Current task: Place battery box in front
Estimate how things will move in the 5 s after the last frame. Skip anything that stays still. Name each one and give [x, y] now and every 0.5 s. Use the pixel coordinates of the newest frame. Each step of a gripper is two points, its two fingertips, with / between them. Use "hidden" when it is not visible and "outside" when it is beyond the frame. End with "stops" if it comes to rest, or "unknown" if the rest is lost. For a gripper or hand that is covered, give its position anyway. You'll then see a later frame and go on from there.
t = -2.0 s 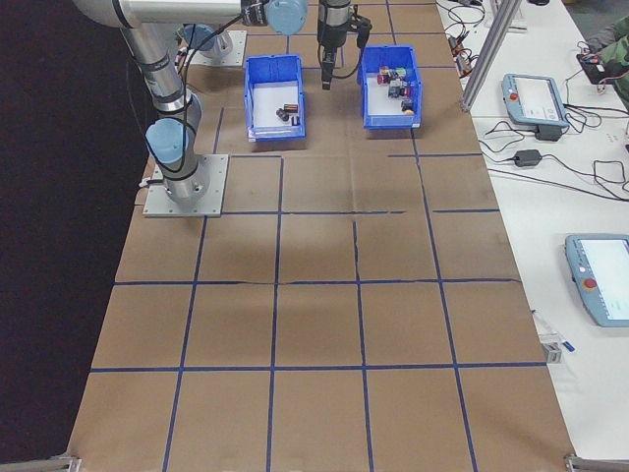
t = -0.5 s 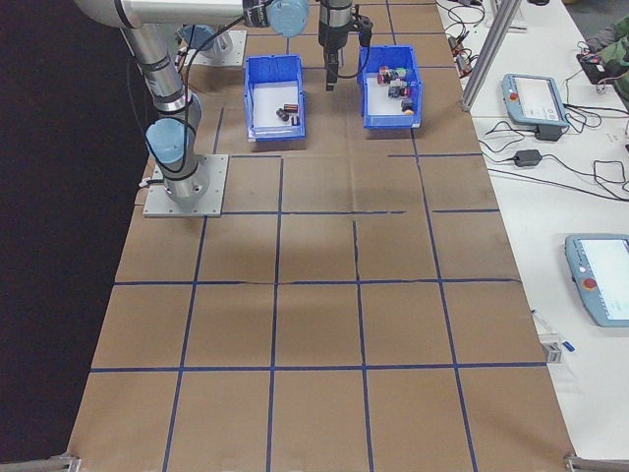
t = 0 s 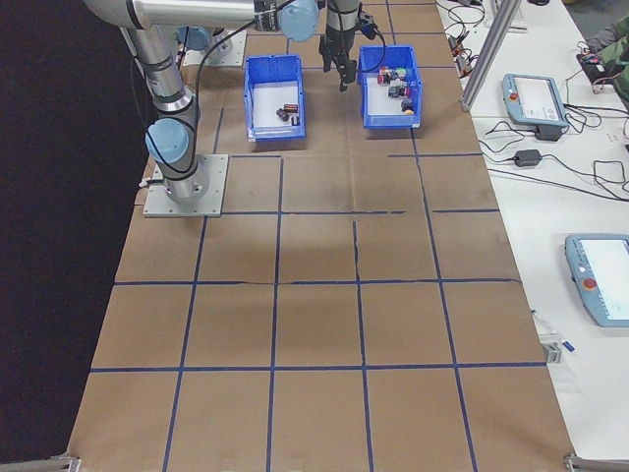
blue bin with batteries: [274, 97] [274, 97] [274, 97] [274, 97] [274, 97] [274, 97] [275, 97] [276, 96] [287, 88] [312, 71] [336, 61]
blue bin with colored buttons: [390, 87] [390, 87] [390, 87] [390, 87] [390, 87] [390, 87] [395, 87] [403, 89] [405, 103] [397, 137] [386, 163]
robot's left gripper: [301, 6]/[316, 18] [276, 34]/[296, 43] [253, 54]/[276, 57] [238, 70]/[262, 71] [234, 76]/[258, 78] [233, 82]/[257, 84] [240, 93]/[247, 93] [246, 96]/[247, 96] [257, 86]/[257, 86] [282, 67]/[283, 67] [318, 56]/[318, 56]
robot's right gripper: [328, 73]/[342, 91] [342, 69]/[365, 80] [345, 52]/[371, 55] [349, 52]/[373, 53] [348, 68]/[372, 69] [362, 79]/[371, 79] [368, 77]/[370, 77] [374, 70]/[376, 70] [386, 90]/[388, 90] [381, 126]/[383, 126] [350, 152]/[352, 152]

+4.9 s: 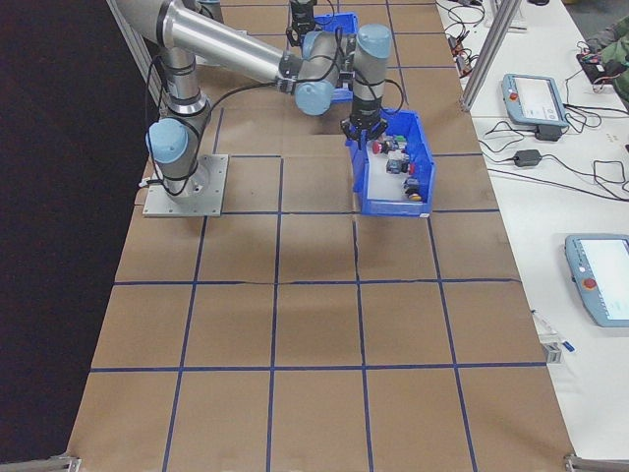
blue bin with batteries: [331, 58] [352, 70] [373, 82] [393, 94] stops
blue bin with colored buttons: [391, 162] [372, 163] [353, 164] [334, 165] [325, 149] [313, 128] [300, 105] [297, 99] [295, 101] [293, 104] [292, 105]
robot's left gripper: [307, 56]/[307, 56] [352, 60]/[353, 60] [367, 78]/[370, 78] [357, 81]/[379, 81] [354, 76]/[378, 77] [345, 35]/[367, 41] outside outside outside stops
robot's right gripper: [359, 149]/[361, 149] [325, 153]/[327, 153] [316, 153]/[318, 153] [303, 152]/[306, 152] [295, 138]/[297, 139] [283, 111]/[286, 111] [271, 92]/[273, 92] [272, 89]/[274, 89] [261, 88]/[284, 88] [261, 82]/[285, 82] [270, 64]/[295, 67]

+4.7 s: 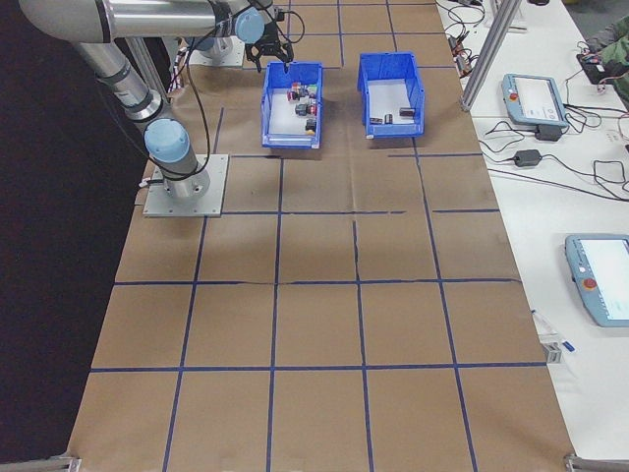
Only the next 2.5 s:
robot's right gripper: [262, 73]/[286, 74] [286, 63]/[310, 69] [320, 67]/[335, 82] [343, 63]/[346, 82] [345, 68]/[345, 88] [344, 75]/[344, 94]

